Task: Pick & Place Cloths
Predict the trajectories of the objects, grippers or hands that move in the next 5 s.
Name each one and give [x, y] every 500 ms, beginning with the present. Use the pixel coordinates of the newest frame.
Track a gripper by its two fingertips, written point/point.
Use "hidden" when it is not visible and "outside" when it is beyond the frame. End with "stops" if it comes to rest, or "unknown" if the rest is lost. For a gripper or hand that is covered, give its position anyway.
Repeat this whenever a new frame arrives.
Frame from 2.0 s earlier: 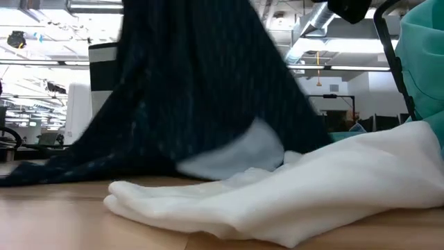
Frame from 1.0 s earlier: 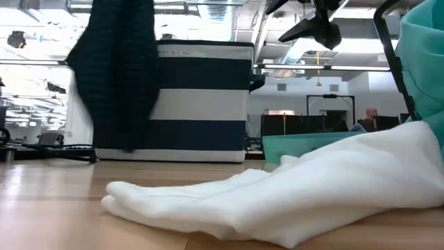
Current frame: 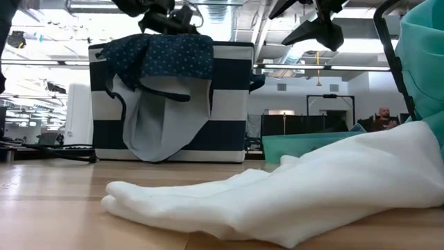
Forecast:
robot's left gripper: [209, 40]/[209, 39] [181, 67]/[182, 67] [163, 101]/[163, 101] [188, 57]/[189, 52] outside outside [207, 34]/[204, 40] [195, 27]/[195, 28] outside outside [88, 40]/[88, 32]
robot's right gripper: [269, 20]/[280, 44] [271, 24]/[282, 48] [273, 33]/[283, 53] [273, 29]/[283, 51] [272, 23]/[284, 49] [268, 14]/[273, 37] [267, 13]/[271, 34] [270, 12]/[274, 35] [266, 11]/[272, 35] [255, 31]/[264, 52] [245, 41]/[250, 73]

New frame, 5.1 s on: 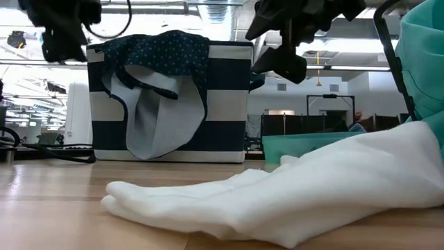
navy patterned cloth: [156, 86] [156, 86] [163, 74] [166, 57] [153, 33] [147, 43] [147, 46] stops
robot's left gripper: [85, 53]/[85, 39] [112, 92]/[126, 68] [126, 96]/[139, 82] [153, 2]/[153, 2] outside [172, 10]/[172, 10] [167, 55]/[167, 55] [164, 46]/[165, 42] [149, 12]/outside [143, 20]/[132, 15] [155, 38]/[153, 40]
robot's right gripper: [246, 40]/[251, 72] [248, 41]/[250, 71] [246, 43]/[250, 73] [241, 36]/[245, 67] [241, 36]/[245, 68] [238, 35]/[247, 69] [235, 32]/[246, 67] [226, 11]/[235, 49] [224, 4]/[233, 44] [225, 3]/[233, 43] [227, 0]/[233, 42]

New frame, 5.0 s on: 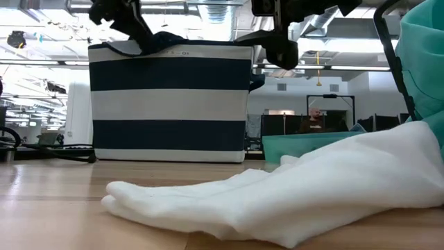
navy patterned cloth: [148, 47] [156, 42] [162, 50] [164, 53] hidden hidden hidden hidden hidden hidden hidden
white cloth: [298, 189] [298, 189] [298, 189] [298, 189] [298, 189] [298, 189] [298, 189] [298, 189] [305, 176] [330, 84] hidden
robot's left gripper: [155, 38]/[153, 40] [162, 2]/[162, 2] [164, 34]/[164, 34] [161, 32]/[166, 29] outside outside outside outside outside outside outside
robot's right gripper: [227, 0]/[233, 42] outside/[234, 39] outside/[235, 39] outside/[237, 34] outside/[233, 6] [231, 43]/[240, 67] [237, 102]/[259, 125] [302, 171]/[304, 167] [305, 203]/[305, 198] [216, 29]/[216, 29] outside

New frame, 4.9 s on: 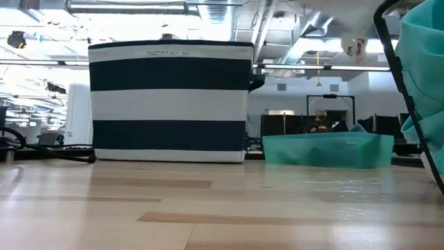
robot's right gripper: outside outside outside outside outside outside outside outside [349, 30]/[349, 30] [355, 64]/[355, 64] [354, 68]/[354, 68]

